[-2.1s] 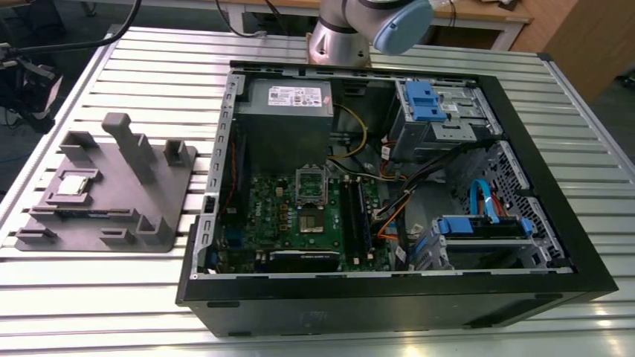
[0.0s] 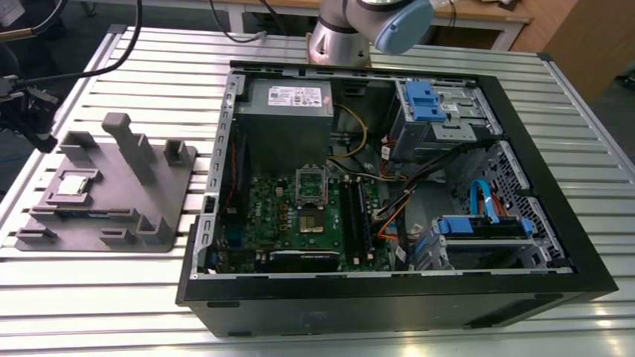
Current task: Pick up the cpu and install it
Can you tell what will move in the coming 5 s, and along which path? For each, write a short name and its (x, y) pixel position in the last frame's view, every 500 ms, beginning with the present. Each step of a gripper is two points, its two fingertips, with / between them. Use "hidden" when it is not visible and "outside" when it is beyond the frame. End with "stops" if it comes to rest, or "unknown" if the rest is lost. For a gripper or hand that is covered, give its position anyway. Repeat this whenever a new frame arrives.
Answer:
gripper: (53, 163)/(53, 163) (55, 169)/(54, 169) (56, 173)/(55, 173) (57, 174)/(56, 174) (57, 174)/(56, 174) (58, 174)/(55, 174) (66, 174)/(46, 173) stops

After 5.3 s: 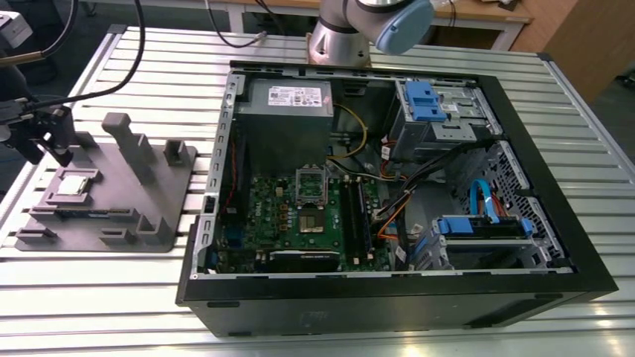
gripper: (70, 176)/(44, 175) (73, 180)/(47, 179) (76, 184)/(50, 183) (79, 187)/(54, 186) (81, 190)/(56, 189) (82, 191)/(57, 190) (83, 191)/(57, 190) (85, 191)/(55, 190) (87, 193)/(58, 193) (89, 195)/(59, 195) (91, 197)/(61, 197)

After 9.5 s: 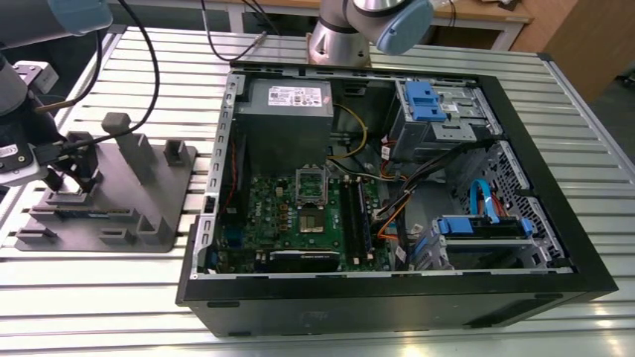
square silver CPU chip: (72, 185) (72, 185) (72, 185) (72, 185) (72, 185) (72, 185) (71, 184) (68, 180) (65, 176) stops
gripper: (94, 202)/(65, 202) (93, 201)/(64, 201) (93, 201)/(64, 201) (93, 201)/(64, 201) (91, 201)/(67, 201) (91, 201)/(67, 201) (90, 201)/(66, 201) (87, 198)/(63, 198) (84, 194)/(59, 193) stops

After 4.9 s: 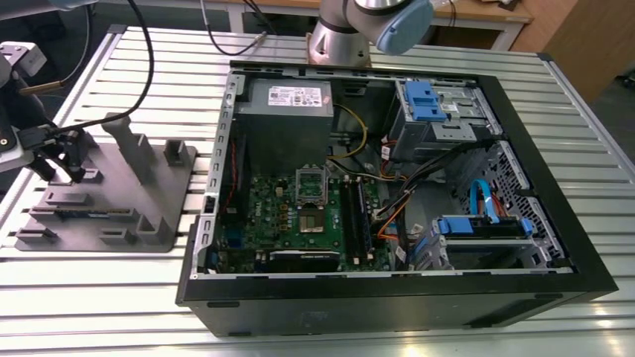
square silver CPU chip: (62, 174) (62, 174) (62, 173) (62, 173) (60, 171) (58, 169) (56, 167) (53, 165) (50, 162) (48, 160) (45, 158)
gripper: (82, 192)/(57, 192) (82, 192)/(57, 192) (82, 192)/(57, 192) (81, 191)/(56, 191) (80, 189)/(54, 189) (78, 188)/(53, 187) (77, 186)/(51, 186) (74, 183)/(48, 183) (72, 181)/(46, 180) (70, 179)/(44, 179) (67, 176)/(41, 176)

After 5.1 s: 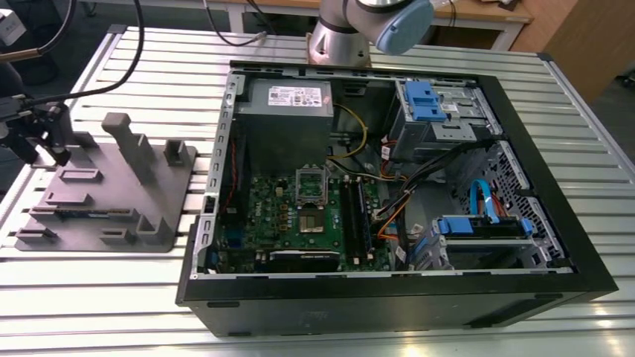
square silver CPU chip: (45, 158) (44, 156) (43, 155) (43, 155) (42, 154) (37, 149) (33, 145) (29, 141) (25, 137) stops
gripper: (67, 175)/(40, 175) (65, 174)/(38, 173) (65, 173)/(38, 173) (65, 173)/(38, 173) (64, 172)/(37, 172) (61, 169)/(33, 168) (56, 164)/(28, 163) (51, 158)/(22, 157) (48, 155)/(19, 155) stops

